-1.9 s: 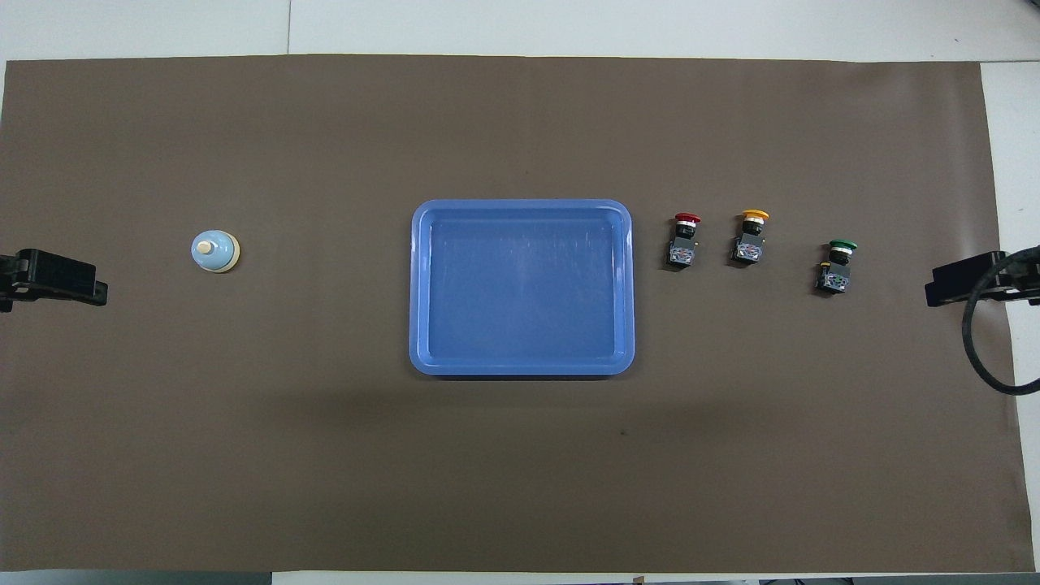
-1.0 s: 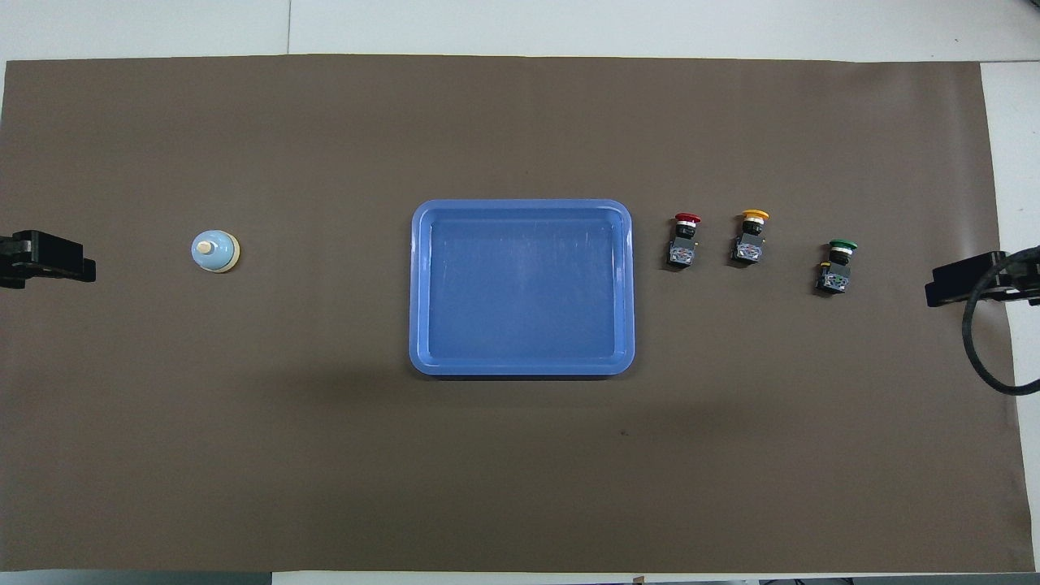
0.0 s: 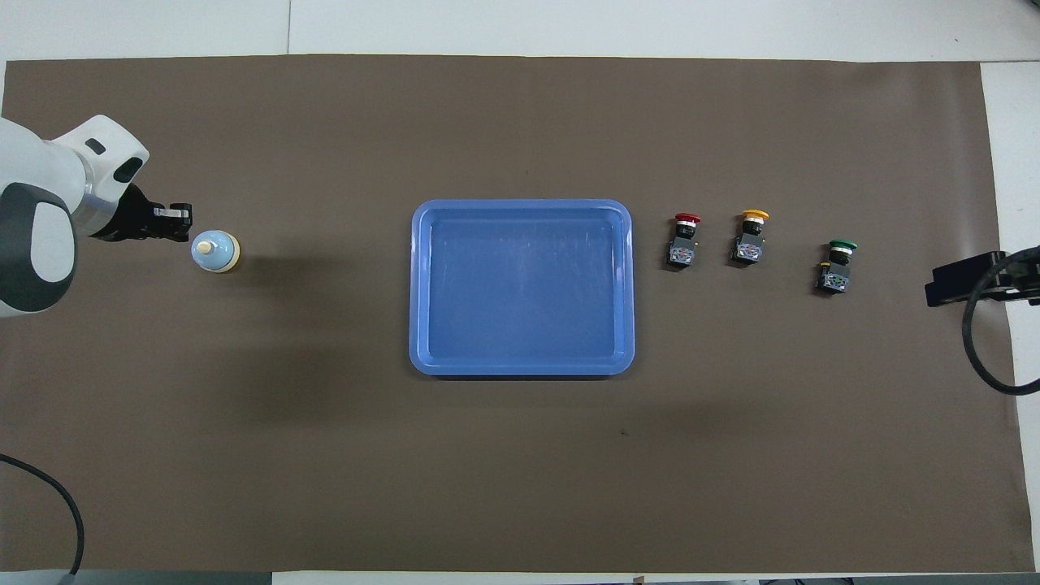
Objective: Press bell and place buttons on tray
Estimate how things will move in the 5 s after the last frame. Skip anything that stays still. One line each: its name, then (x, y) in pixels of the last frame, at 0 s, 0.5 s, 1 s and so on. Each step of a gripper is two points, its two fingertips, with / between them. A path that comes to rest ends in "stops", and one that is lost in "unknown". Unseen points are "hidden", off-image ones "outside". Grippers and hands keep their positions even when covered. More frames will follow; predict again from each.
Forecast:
robot's left gripper: (177, 231)/(176, 231) (190, 239)/(190, 240) (200, 247)/(199, 248) (165, 232)/(164, 232) (88, 259)/(42, 264) (65, 282)/outside (79, 287)/outside stops
robot's right gripper: (1032, 293)/(937, 294) (1032, 293)/(937, 294) (1032, 293)/(937, 294) (1032, 293)/(937, 294) (1032, 293)/(937, 294) (1033, 293)/(937, 294) (1034, 294)/(938, 295) (1000, 288)/(911, 287) (941, 293)/(865, 284) (896, 282)/(831, 269) (878, 278)/(818, 265)

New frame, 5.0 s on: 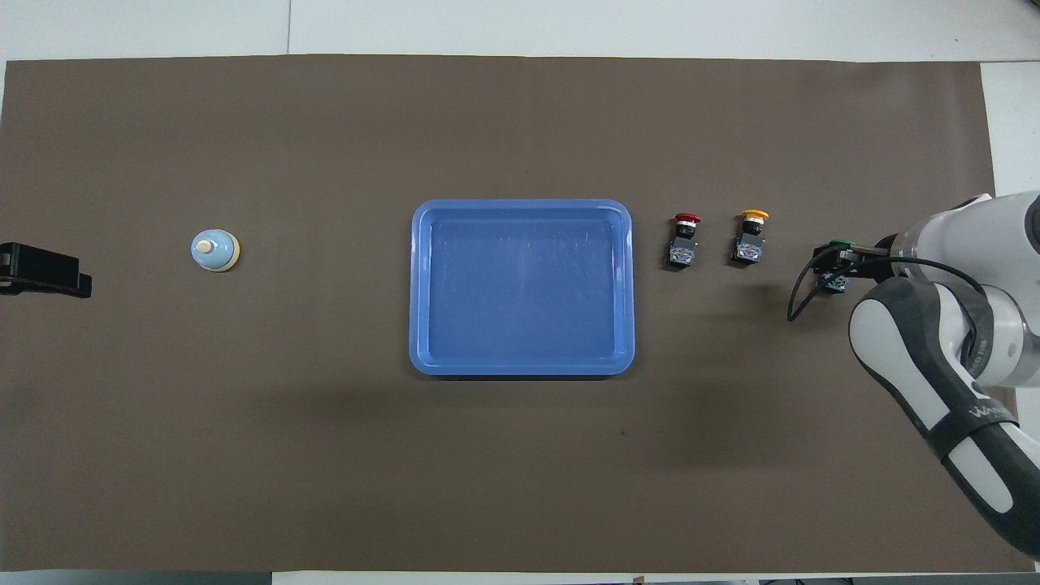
green push button: (835, 267) (835, 267) (835, 267) (834, 267) (836, 259) (816, 241) (710, 242) (622, 265) (587, 285) stops
robot's right gripper: (879, 278)/(819, 265) (870, 270)/(813, 255) (860, 275)/(807, 260) (845, 276)/(809, 265) (839, 273)/(815, 266) (838, 242)/(810, 237) (707, 250)/(678, 245) (609, 275)/(582, 269) (597, 295)/(573, 289) (605, 301)/(569, 292) (643, 279)/(585, 259)

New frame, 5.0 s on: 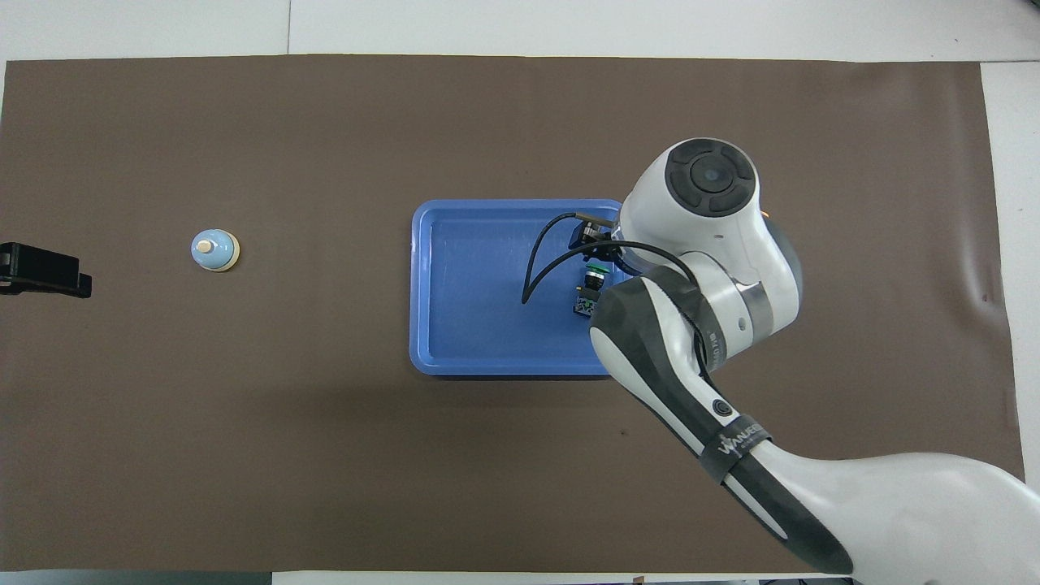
red push button: hidden (684, 239) (684, 239) (684, 239) (684, 239) (683, 239) (682, 224) (603, 249) (542, 272) (530, 282) (530, 283)
robot's right gripper: (649, 274)/(591, 253) (717, 247)/(658, 223) (712, 246)/(657, 227) (710, 250)/(657, 235) (703, 250)/(660, 237) (692, 247)/(669, 241) (701, 234)/(676, 226) (614, 252)/(587, 246) (544, 276)/(520, 270) (541, 289)/(517, 283) (563, 290)/(509, 269)

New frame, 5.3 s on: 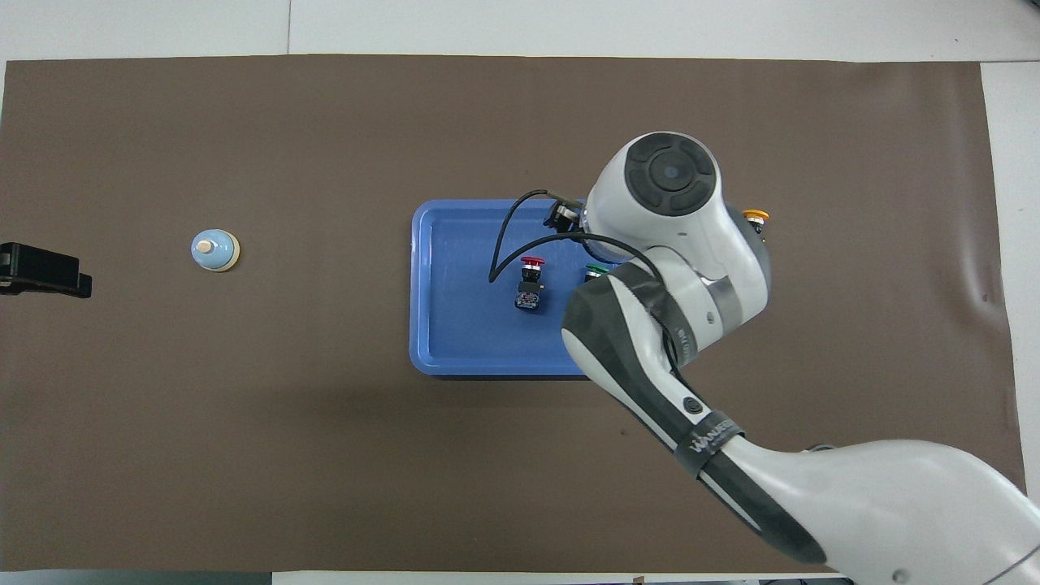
yellow push button: (751, 236) hidden (751, 236) (751, 236) (750, 236) (732, 234) (647, 236) hidden hidden hidden hidden
robot's right gripper: (622, 261)/(566, 232) (754, 241)/(695, 213) (782, 257)/(731, 228) (773, 254)/(722, 229) (755, 251)/(728, 237) (751, 248)/(729, 238) (660, 241)/(634, 233) (548, 292)/(521, 289) (506, 310)/(481, 308) (507, 316)/(480, 315) (527, 316)/(470, 309)

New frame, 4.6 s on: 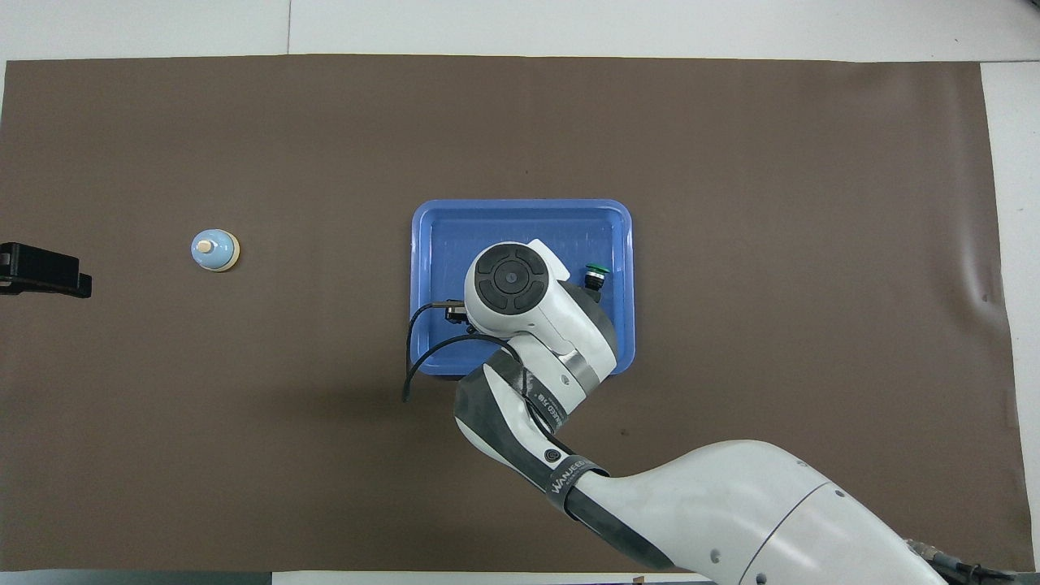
robot's left gripper: (73, 287)/outside (73, 287)/outside (73, 287)/outside (73, 287)/outside (80, 287)/outside (85, 270)/outside (113, 219)/(87, 223) (154, 230)/(153, 230) (174, 237)/(174, 237) (181, 233)/(180, 233) (195, 239)/(194, 240)
robot's right gripper: (514, 319)/(476, 317) (539, 302)/(480, 293) (677, 252)/(608, 229) (839, 243)/(757, 237) (1013, 282)/(924, 278) outside/(951, 280) stops

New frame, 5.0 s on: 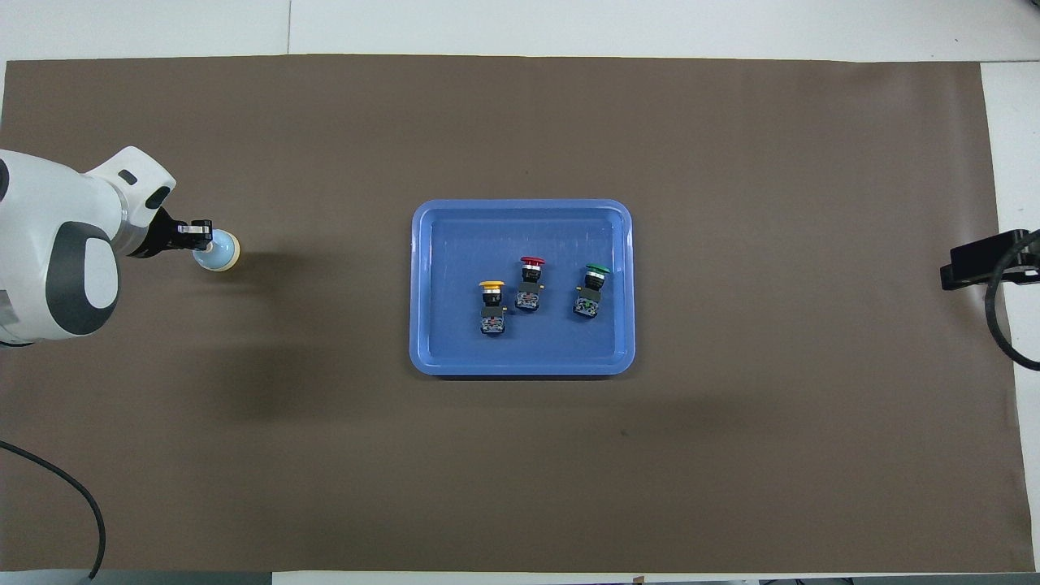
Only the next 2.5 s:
robot's left gripper: (196, 240)/(195, 240) (188, 244)/(187, 244) (97, 275)/(80, 276) (55, 302)/outside (82, 294)/outside (97, 298)/(7, 300)

